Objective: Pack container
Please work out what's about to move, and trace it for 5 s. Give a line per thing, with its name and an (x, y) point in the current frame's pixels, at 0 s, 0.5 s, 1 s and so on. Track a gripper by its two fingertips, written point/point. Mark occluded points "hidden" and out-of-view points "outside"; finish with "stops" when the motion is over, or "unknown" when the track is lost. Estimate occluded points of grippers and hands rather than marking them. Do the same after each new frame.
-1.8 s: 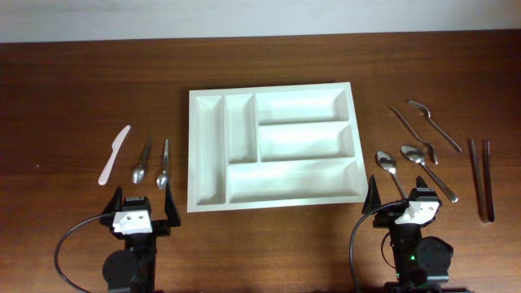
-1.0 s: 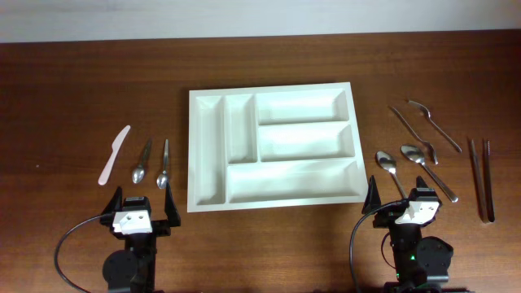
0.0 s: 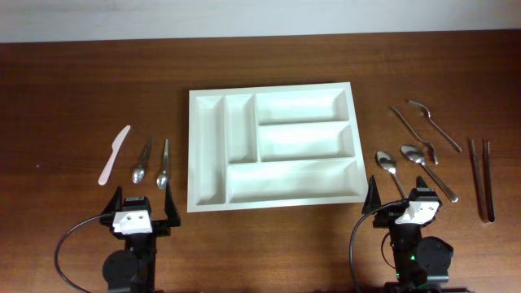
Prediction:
small metal teaspoon: (164, 166) (164, 166) (164, 166) (164, 166) (164, 166) (164, 166) (164, 166) (164, 166) (162, 166) (156, 137) (188, 106)
robot's left gripper: (121, 188)/(166, 184) (121, 188)/(166, 184) (121, 188)/(166, 184) (120, 186)/(165, 182) (86, 151)/(139, 148) (129, 143)/(169, 145) (145, 151)/(169, 154) (155, 157)/(171, 159) (159, 161)/(170, 163) (159, 145)/(161, 145) (195, 86)/(197, 86)

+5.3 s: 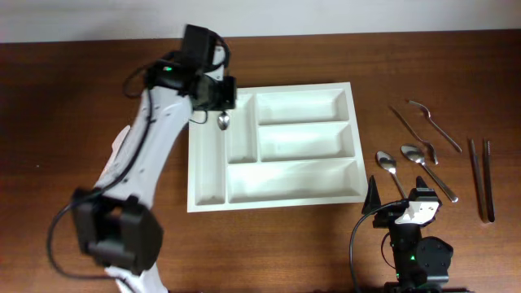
small metal teaspoon: (225, 105) (242, 132) (245, 137) stops
small metal teaspoon: hidden hidden (142, 163) (142, 163) (142, 163) (142, 163) (148, 160) (134, 133) (212, 105) (225, 118) (237, 130)
robot's left gripper: (227, 98)/(228, 98) (231, 122)/(252, 120) (169, 95)/(197, 98) (60, 90)/(96, 93) (104, 140)/(128, 145) (133, 156)/(151, 160) (155, 162)/(155, 162) (140, 135)/(140, 135) (217, 104)/(217, 104) (235, 125)/(248, 123) (173, 97)/(195, 97)

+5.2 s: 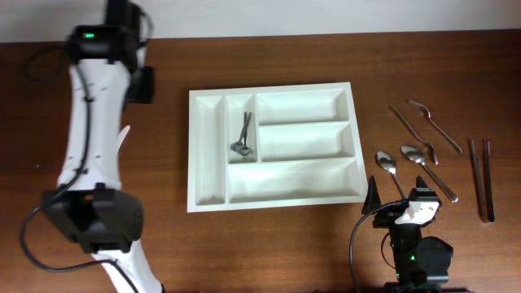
pale pink plastic knife: (114, 155) (114, 155) (114, 155) (115, 155) (117, 156) (118, 156) (144, 131) (172, 120) (196, 134) (211, 143) (211, 143)
robot's left gripper: (112, 98)/(137, 99) (65, 132)/(92, 129) (99, 165)/(122, 165) (99, 157)/(122, 157) (107, 160)/(129, 161) (119, 161)/(121, 161) (126, 130)/(129, 130) (193, 120)/(196, 120) (209, 123)/(212, 123) (194, 135)/(222, 131) (136, 75)/(175, 63)

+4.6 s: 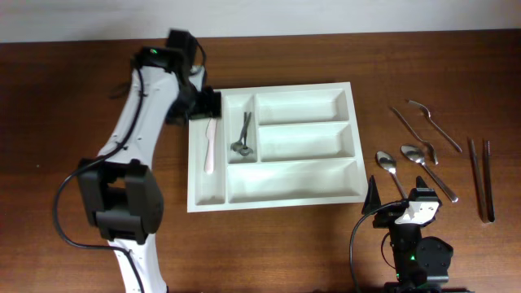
robot's left gripper: (188, 121)/(219, 117) (118, 76)/(156, 61) (106, 78)/(144, 62) stops
robot's right gripper: (372, 177)/(415, 178) (372, 177)/(415, 178) (397, 167)/(444, 174) (406, 142)/(457, 136) (379, 155)/(418, 146) (388, 161)/(417, 159) (386, 170)/(411, 168) (381, 179)/(406, 177) (391, 180)/(410, 181) (395, 179)/(406, 180) (397, 166)/(397, 166)

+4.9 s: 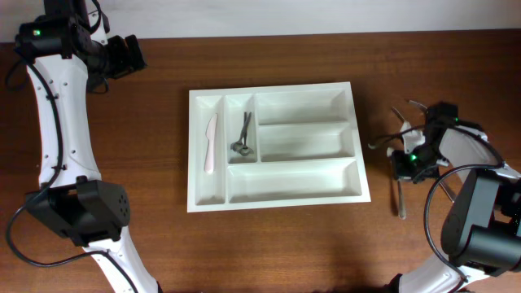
large metal spoon: (398, 179) (366, 166) (334, 153) (305, 146) (299, 151) stops
large metal spoon: (428, 168) hidden hidden hidden hidden (428, 168) (428, 168) (428, 168) (428, 168) (427, 169) (418, 172)
robot's right gripper: (396, 176)/(396, 176) (378, 127)/(379, 127) (315, 141)/(315, 140) (308, 150)/(307, 142) (323, 130)/(341, 106) (404, 121)/(441, 124) (422, 138)/(451, 139) (407, 133)/(434, 127) (403, 135)/(426, 127) (408, 139)/(413, 137) (413, 132)/(413, 132)

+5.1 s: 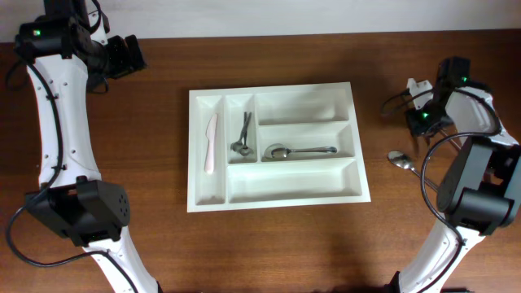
metal fork: (415, 125) (388, 71) (307, 78) (305, 95) (300, 112) stops
metal fork: (434, 124) (434, 124) (434, 124) (434, 124) (434, 124) (434, 124) (434, 124) (434, 124) (432, 125) (425, 118) (371, 94)
robot's right gripper: (415, 128)/(415, 128) (369, 66)/(369, 66) (310, 80)/(310, 80) (305, 96)/(305, 96) (309, 107)/(317, 85) (404, 95)/(431, 82) (438, 99)/(467, 92) (420, 122)/(440, 118) (421, 124)/(432, 122) (423, 121)/(423, 121) (371, 68)/(371, 68)

